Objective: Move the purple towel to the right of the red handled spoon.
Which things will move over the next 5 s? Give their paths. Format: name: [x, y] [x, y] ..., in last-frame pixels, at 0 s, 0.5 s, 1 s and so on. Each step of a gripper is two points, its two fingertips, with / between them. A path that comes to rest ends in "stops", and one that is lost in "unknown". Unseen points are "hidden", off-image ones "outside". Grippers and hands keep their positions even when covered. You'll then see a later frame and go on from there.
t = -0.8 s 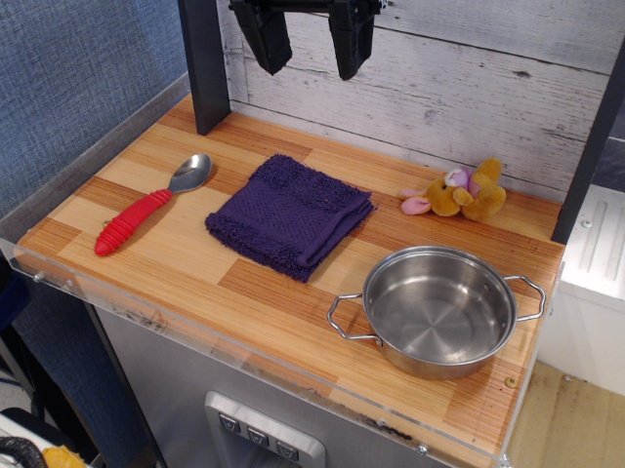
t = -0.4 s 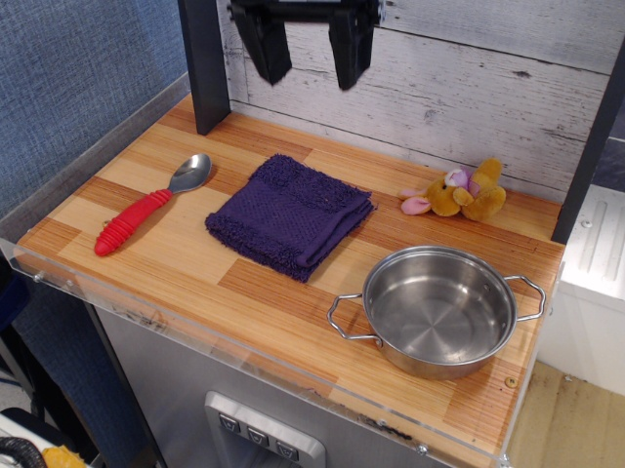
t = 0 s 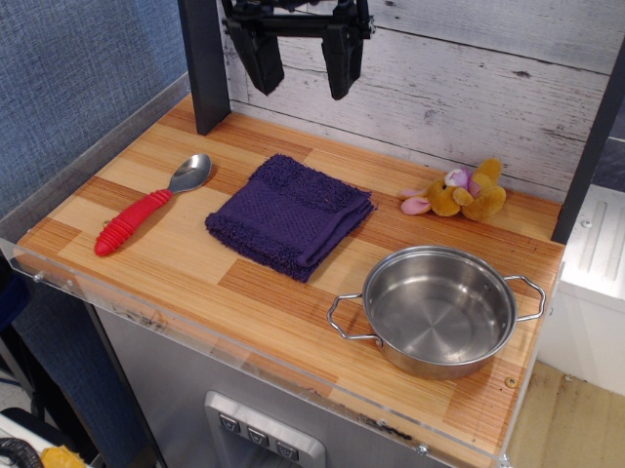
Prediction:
purple towel: [290, 215] [290, 215] [290, 215] [290, 215] [290, 215] [289, 220] [282, 237] [267, 258] [252, 270] [240, 280] [240, 280]
black robot gripper: [267, 95]/[338, 99] [270, 137]/[336, 145] [274, 176]/[335, 187] [265, 194]/[324, 209] [264, 205]/[321, 221] [264, 213]/[319, 231] [256, 230]/[312, 251] [237, 250]/[296, 272] [215, 263]/[278, 284] [196, 259]/[263, 279] [187, 187]/[259, 202]

